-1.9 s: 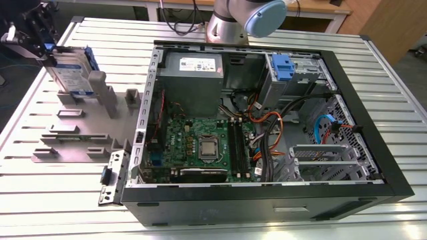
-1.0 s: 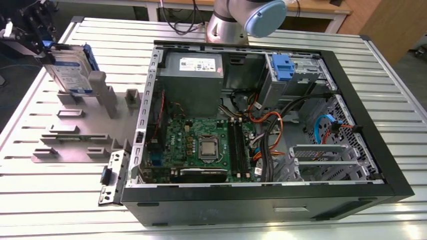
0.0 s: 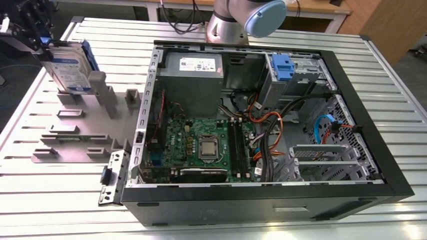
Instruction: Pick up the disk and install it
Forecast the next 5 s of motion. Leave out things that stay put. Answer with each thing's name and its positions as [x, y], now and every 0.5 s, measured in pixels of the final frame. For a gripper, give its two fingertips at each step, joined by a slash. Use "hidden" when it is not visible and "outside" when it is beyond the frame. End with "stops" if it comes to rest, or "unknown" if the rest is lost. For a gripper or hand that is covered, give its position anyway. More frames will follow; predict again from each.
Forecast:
hard disk in blue caddy: [73, 68] [72, 67] [71, 65] [71, 65] [70, 63] [69, 62] [68, 60] [67, 59] [67, 57] stops
gripper: [55, 53]/[49, 61] [54, 51]/[48, 59] [53, 50]/[48, 58] [52, 49]/[47, 57] [52, 48]/[46, 56] [51, 46]/[45, 54] [50, 45]/[44, 53] [49, 43]/[43, 51] [48, 42]/[42, 49] [47, 40]/[41, 48] [46, 38]/[40, 46]

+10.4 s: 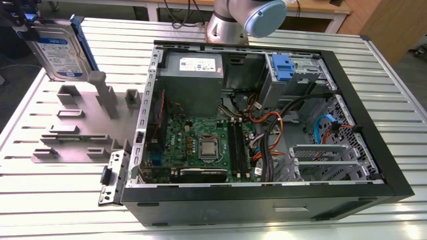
gripper: [42, 33]/[36, 41] [42, 33]/[35, 40] [41, 32]/[35, 40] [41, 32]/[34, 40] [41, 32]/[34, 39] [40, 31]/[33, 39] [40, 30]/[33, 38] [39, 29]/[32, 37] [38, 28]/[32, 36] stops

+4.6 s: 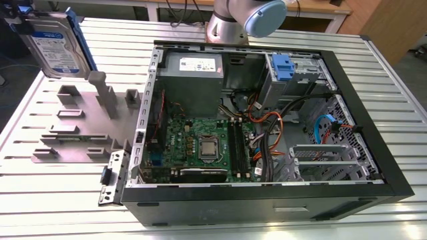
hard disk in blue caddy: [59, 45] [58, 44] [58, 43] [57, 42] [57, 41] [56, 40] [55, 39] stops
gripper: [37, 27]/[30, 34] [37, 26]/[30, 34] [36, 24]/[29, 32] [35, 24]/[28, 31] [35, 22]/[27, 30] [34, 21]/[27, 29] [33, 20]/[26, 27] stops

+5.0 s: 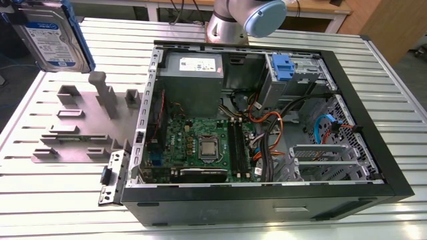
hard disk in blue caddy: [54, 37] [53, 36] [53, 35] [52, 33] [51, 32] [50, 31] [49, 30] [49, 29] [48, 28] stops
gripper: [32, 17]/[24, 25] [31, 16]/[24, 24] [30, 15]/[22, 22] [29, 12]/[21, 20] [27, 10]/[19, 18] [26, 9]/[18, 16] [26, 8]/[18, 15] [25, 7]/[17, 14] [24, 5]/[16, 13] [24, 4]/[15, 12] [22, 2]/[14, 10]

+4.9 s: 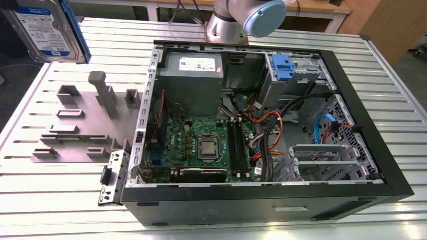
hard disk in blue caddy: [47, 26] [46, 24] [45, 22] [44, 20] [44, 19] [43, 17] [42, 15] stops
gripper: [23, 3]/[14, 10] [21, 1]/[13, 8] outside/[11, 5] outside/[10, 3] outside/[8, 1] outside outside stops

